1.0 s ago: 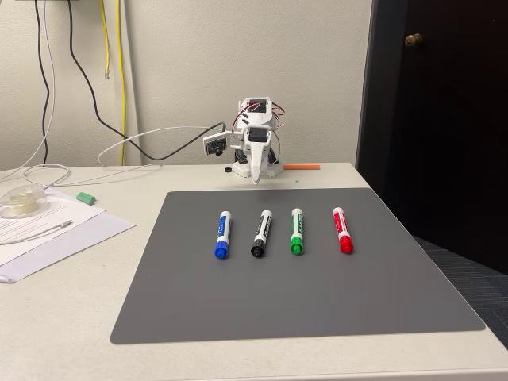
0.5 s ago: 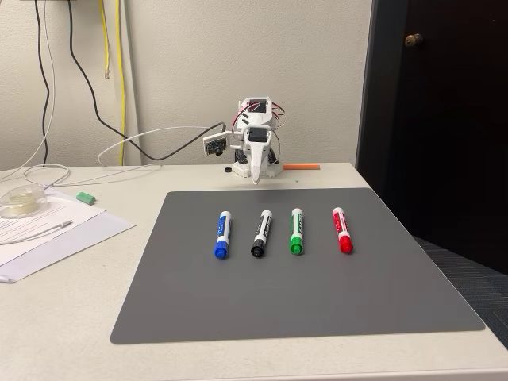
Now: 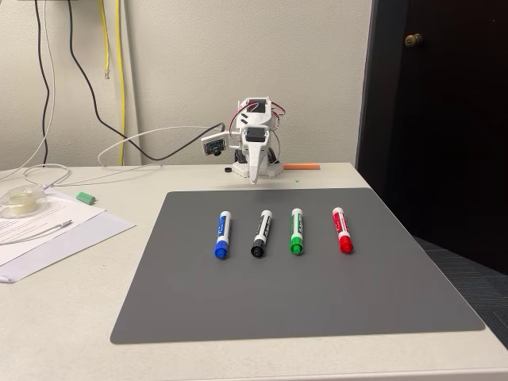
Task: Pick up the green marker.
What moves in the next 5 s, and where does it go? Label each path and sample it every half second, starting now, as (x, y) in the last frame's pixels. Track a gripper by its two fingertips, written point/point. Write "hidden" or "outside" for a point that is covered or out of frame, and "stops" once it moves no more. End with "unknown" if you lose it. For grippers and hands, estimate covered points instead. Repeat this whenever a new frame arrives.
green marker: (297, 231) (297, 231) (297, 231) (297, 231) (297, 231) (296, 231) (296, 231) (297, 230) (297, 201) (295, 126) (281, 90)
white robot gripper: (254, 182)/(253, 184) (262, 178)/(264, 178) (272, 180)/(276, 178) (291, 206)/(297, 205) (293, 223)/(314, 223) (288, 233)/(315, 234) (288, 235)/(312, 236) (290, 234)/(307, 236) (291, 205)/(304, 206) (291, 132)/(300, 128) (279, 98)/(283, 90)

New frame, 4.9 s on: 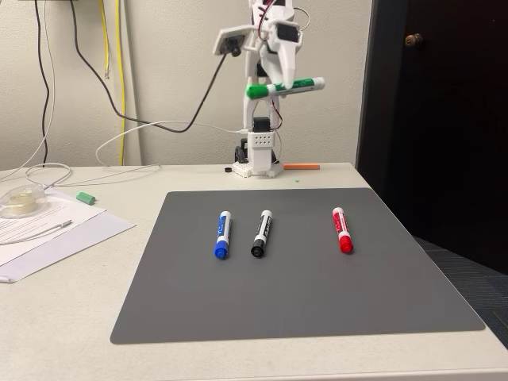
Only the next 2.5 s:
green marker: (286, 87) (263, 99) (246, 106) (244, 105) (250, 105) (250, 107)
white robot gripper: (283, 96)/(288, 88) (263, 105)/(265, 99) (247, 111)/(246, 105) (245, 112)/(244, 103) (251, 112)/(251, 103) (251, 113)/(251, 105)

